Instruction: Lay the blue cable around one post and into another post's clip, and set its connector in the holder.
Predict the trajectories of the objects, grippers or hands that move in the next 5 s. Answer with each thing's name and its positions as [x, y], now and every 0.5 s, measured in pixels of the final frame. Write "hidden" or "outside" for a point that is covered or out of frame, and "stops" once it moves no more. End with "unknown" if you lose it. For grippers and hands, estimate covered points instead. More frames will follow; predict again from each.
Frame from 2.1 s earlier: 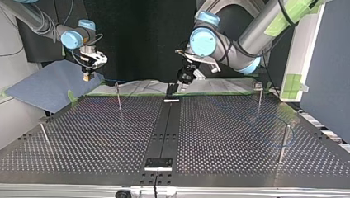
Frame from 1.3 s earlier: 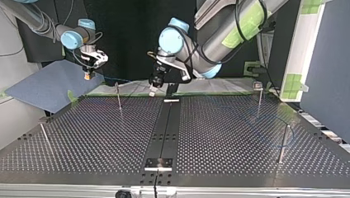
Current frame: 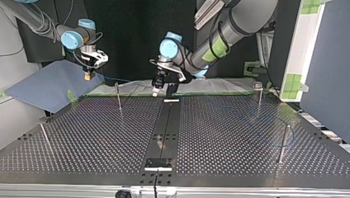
robot's left gripper: [154, 93] [159, 86] [163, 79] [165, 71] [161, 76] [158, 79] [155, 84] [156, 86] [157, 90] stops

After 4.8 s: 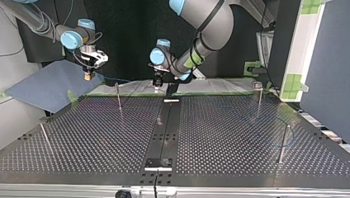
blue cable: [211, 101] [211, 101] [211, 101] [211, 100] [210, 100] [208, 99] [206, 99] [204, 101] stops
robot's left gripper: [156, 91] [157, 91] [157, 91] [157, 91] [153, 88] [144, 84] [140, 79] [136, 82] [137, 88] [140, 86] [140, 87]
robot's right gripper: [90, 76] [90, 76] [90, 76] [90, 76] [86, 76] [82, 76] [79, 77] [75, 79] [74, 81] [75, 83] [79, 84]

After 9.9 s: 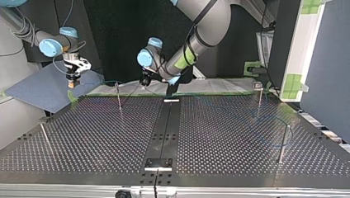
robot's left gripper: [143, 89] [143, 90] [144, 89] [144, 89] [145, 90] [145, 90] [145, 91] [145, 92] [142, 89] [137, 82] [131, 80]

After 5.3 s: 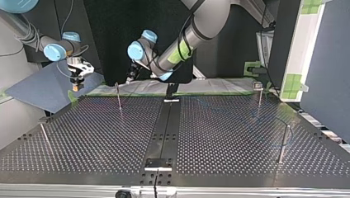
robot's left gripper: [129, 81] [129, 81] [131, 82] [132, 83] [131, 81] [125, 79] [133, 91] [142, 101] [146, 100] [156, 90] [167, 79]

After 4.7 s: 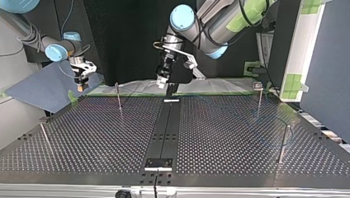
blue cable: [206, 100] [206, 100] [206, 100] [206, 100] [206, 100] [205, 101] [202, 104] [198, 106] [192, 104] [191, 101] [190, 98]
robot's left gripper: [160, 85] [171, 76] [181, 67] [185, 58] [191, 49] [196, 42] [194, 46] stops
robot's right gripper: [83, 87] [84, 87] [85, 88] [85, 88] [85, 90] [84, 96] [81, 102] [75, 107] [60, 114] [48, 109] [39, 106]

